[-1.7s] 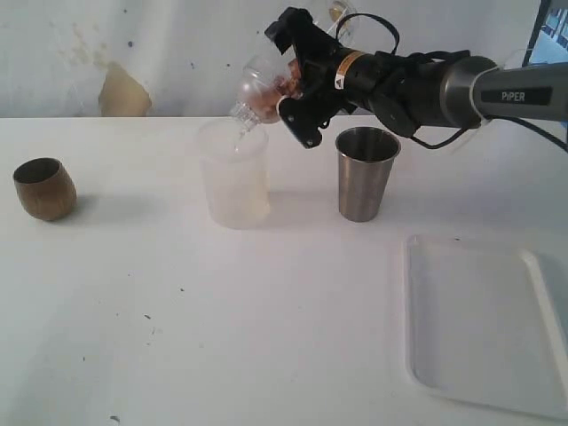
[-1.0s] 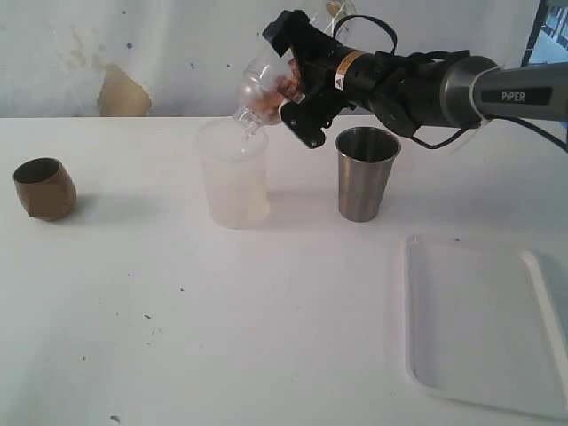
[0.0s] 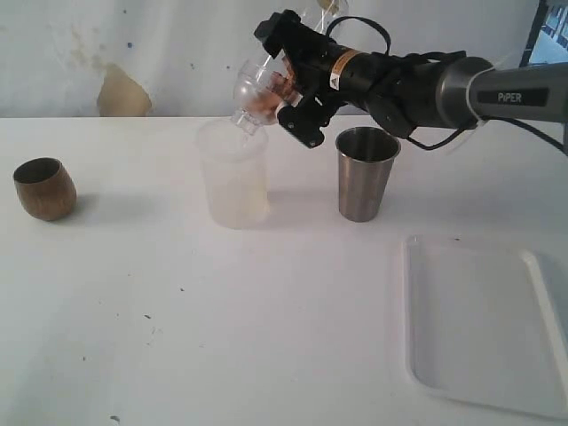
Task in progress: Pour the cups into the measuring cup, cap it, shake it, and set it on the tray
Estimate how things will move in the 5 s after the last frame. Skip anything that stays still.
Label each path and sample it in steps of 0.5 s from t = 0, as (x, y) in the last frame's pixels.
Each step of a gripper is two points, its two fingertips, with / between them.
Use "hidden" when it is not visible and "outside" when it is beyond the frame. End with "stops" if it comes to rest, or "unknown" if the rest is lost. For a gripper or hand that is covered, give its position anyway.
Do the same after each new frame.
clear plastic shaker measuring cup: (285, 60) (285, 61) (285, 61) (285, 61) (289, 58) (328, 26) (412, 3) (493, 28) (532, 95) (518, 183) (478, 221)
robot's right gripper: (297, 64)/(260, 28) (298, 64)/(260, 29) (298, 64)/(260, 29) (298, 64)/(260, 29) (301, 62)/(266, 23) (298, 13)/outside outside (429, 16)/(490, 3) (503, 45)/outside (468, 186)/(535, 182) (419, 239)/(475, 221)

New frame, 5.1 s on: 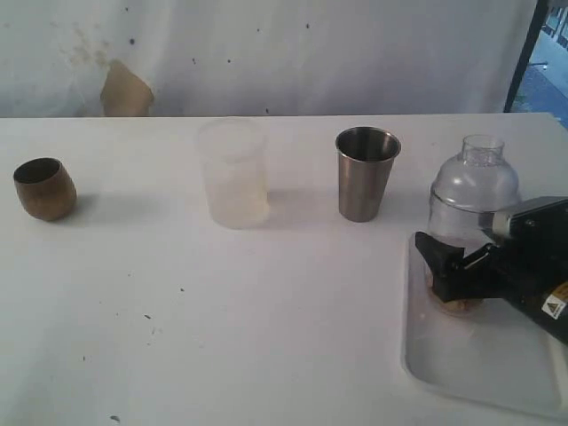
clear plastic shaker measuring cup: (469, 226) (486, 222) (446, 201) (507, 197) (480, 211) (475, 216) (473, 224) (476, 231) stops
robot's right gripper: (420, 236)/(476, 218) (434, 231)/(494, 216) (399, 218)/(447, 189) (455, 206)/(509, 186) (432, 221)/(481, 201) (426, 224)/(476, 204) (421, 222)/(479, 200) (430, 203)/(493, 173) (450, 151)/(521, 125) (533, 26)/outside outside

